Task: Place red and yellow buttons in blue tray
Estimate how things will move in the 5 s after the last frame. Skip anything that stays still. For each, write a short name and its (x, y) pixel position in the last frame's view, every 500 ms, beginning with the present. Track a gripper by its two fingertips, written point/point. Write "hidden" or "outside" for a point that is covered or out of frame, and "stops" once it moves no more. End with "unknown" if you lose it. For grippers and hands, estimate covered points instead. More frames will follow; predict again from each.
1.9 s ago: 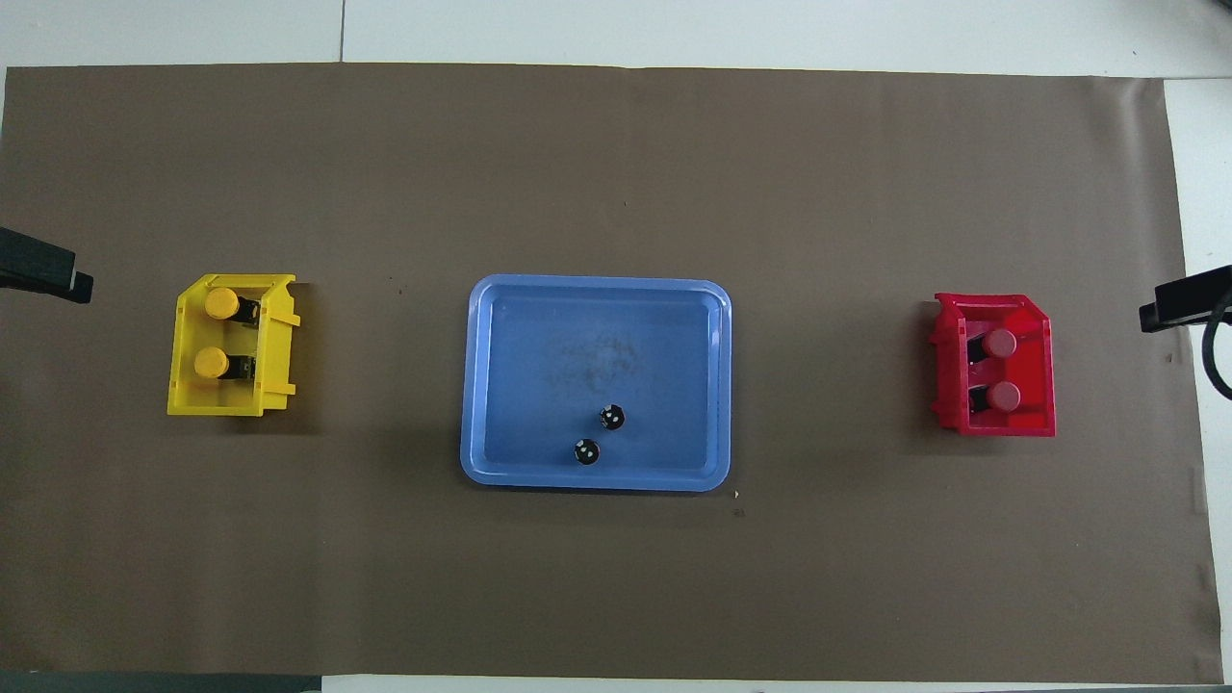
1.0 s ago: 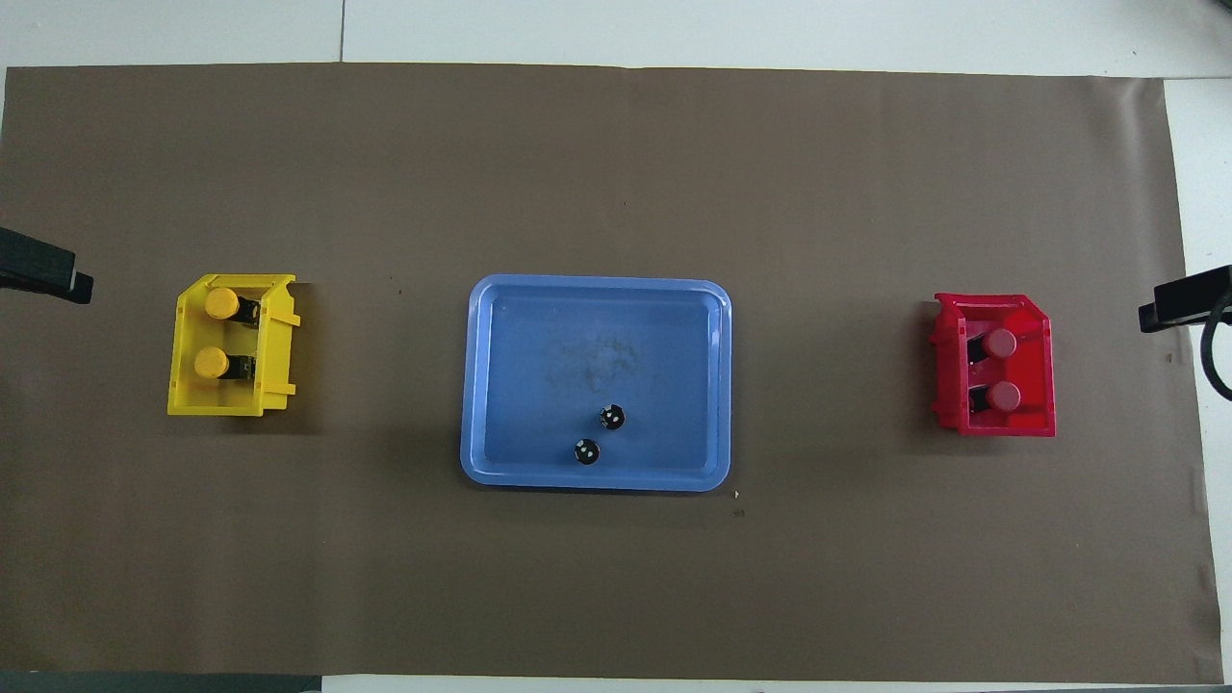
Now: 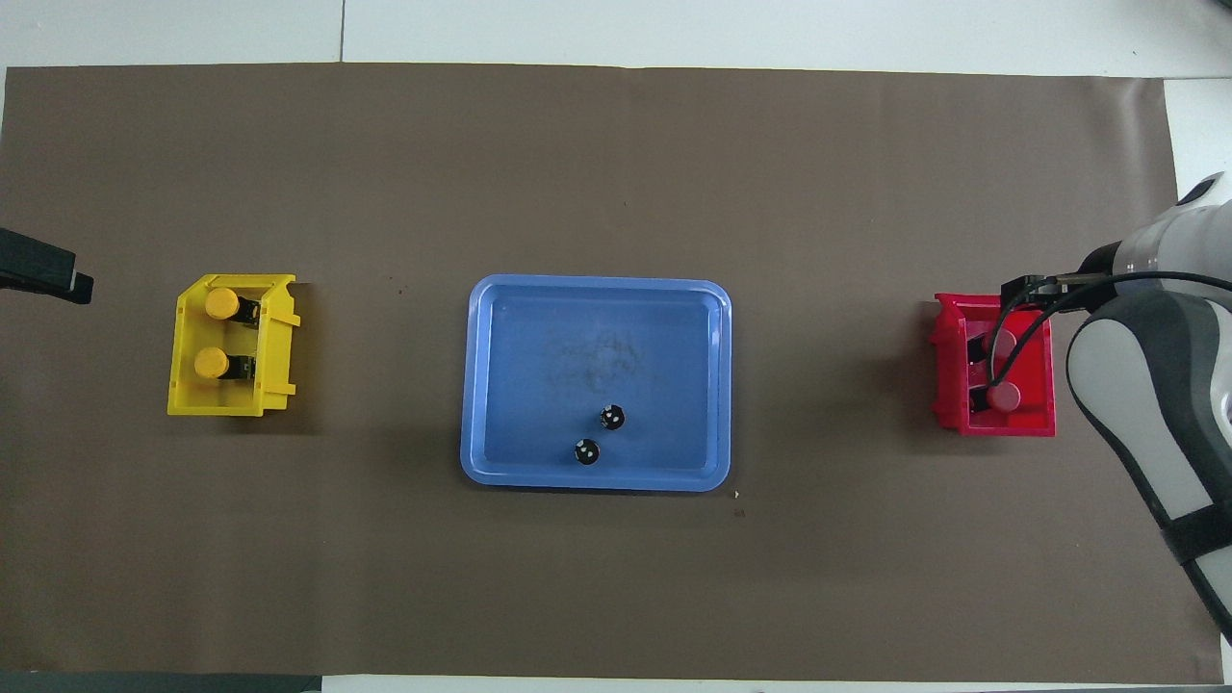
red push button: (993, 345) (993, 345) (993, 345) (993, 345) (998, 332) (937, 263) hidden hidden hidden (618, 320) (618, 320)
robot's left gripper: (76, 289)/outside (76, 289)/outside (76, 289)/outside (76, 289)/outside (76, 289)/outside (76, 290)/outside (67, 293)/outside (93, 294)/outside (211, 294)/(145, 292) (230, 289)/(172, 287) (239, 295)/(183, 293)
robot's right gripper: (1063, 301)/(1008, 302) (1027, 315)/(978, 314) (1029, 327)/(981, 327) (1021, 335)/(976, 335) (1015, 330)/(985, 332) (1005, 239)/(967, 242) (663, 282)/(629, 277) (631, 298)/(599, 293) (633, 315)/(601, 310) (738, 260)/(658, 251) (1040, 286)/(973, 291)

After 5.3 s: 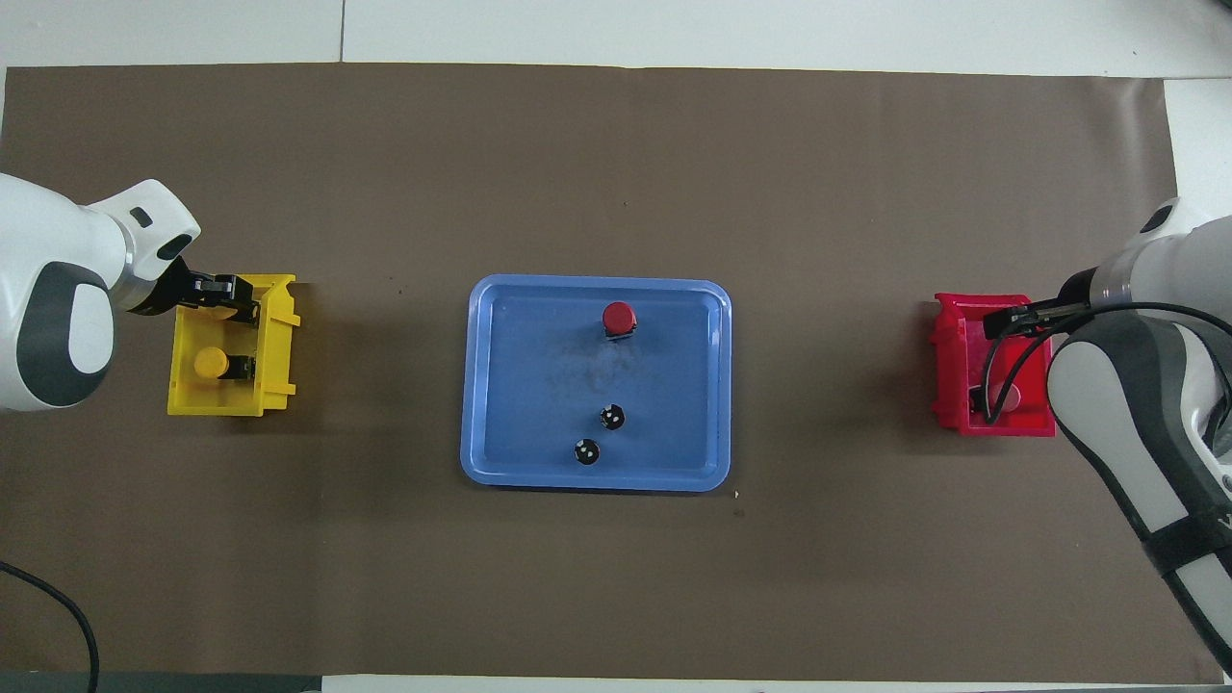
red push button: (995, 397) (995, 397) (995, 397) (995, 397) (1001, 391) (978, 345) (824, 295) (680, 315) (687, 323) stops
yellow push button: (231, 306) (206, 303) (350, 310) (526, 332) (560, 343) stops
yellow push button: (223, 364) (223, 364) hidden (223, 364) (223, 364) (223, 364) hidden (223, 364) (223, 364) (223, 363) (264, 346)
robot's left gripper: (241, 299)/(191, 298) (229, 303)/(197, 302) (321, 264)/(282, 266) (542, 327)/(509, 332) (569, 333)/(534, 339) (550, 319)/(471, 331) (300, 295)/(218, 300) (211, 320)/(152, 323) (226, 346)/(173, 348) (239, 357)/(188, 359) (208, 334)/(172, 336)
robot's right gripper: (1047, 320)/(990, 327) (1030, 354)/(981, 361) (1022, 379)/(974, 386) (1028, 382)/(981, 391) (1017, 389)/(986, 395) (1057, 330)/(1021, 337) (775, 269)/(738, 268) (702, 313)/(669, 312) (712, 329)/(679, 327) (837, 259)/(755, 245) (1108, 248)/(1004, 234)

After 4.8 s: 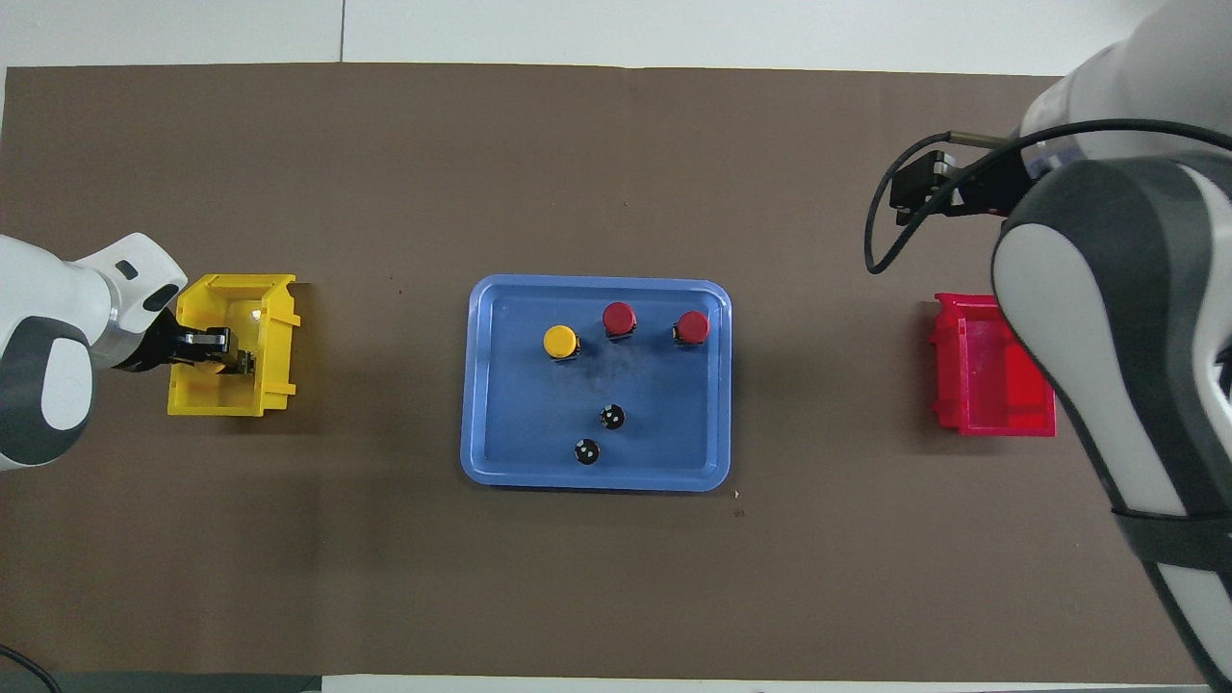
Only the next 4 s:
yellow push button: (223, 362) (326, 323) (433, 335) (501, 349) stops
robot's left gripper: (227, 354)/(196, 356) (325, 307)/(287, 311) (467, 322)/(434, 325) (517, 342)/(485, 345) (515, 343)/(483, 346) (518, 331)/(459, 338) (368, 275)/(276, 281) (133, 282)/(29, 284) (56, 283)/outside
robot's right gripper: (1011, 232)/(914, 215) (1213, 290)/(1104, 280) (1223, 307)/(1116, 303) outside/(1128, 300) stops

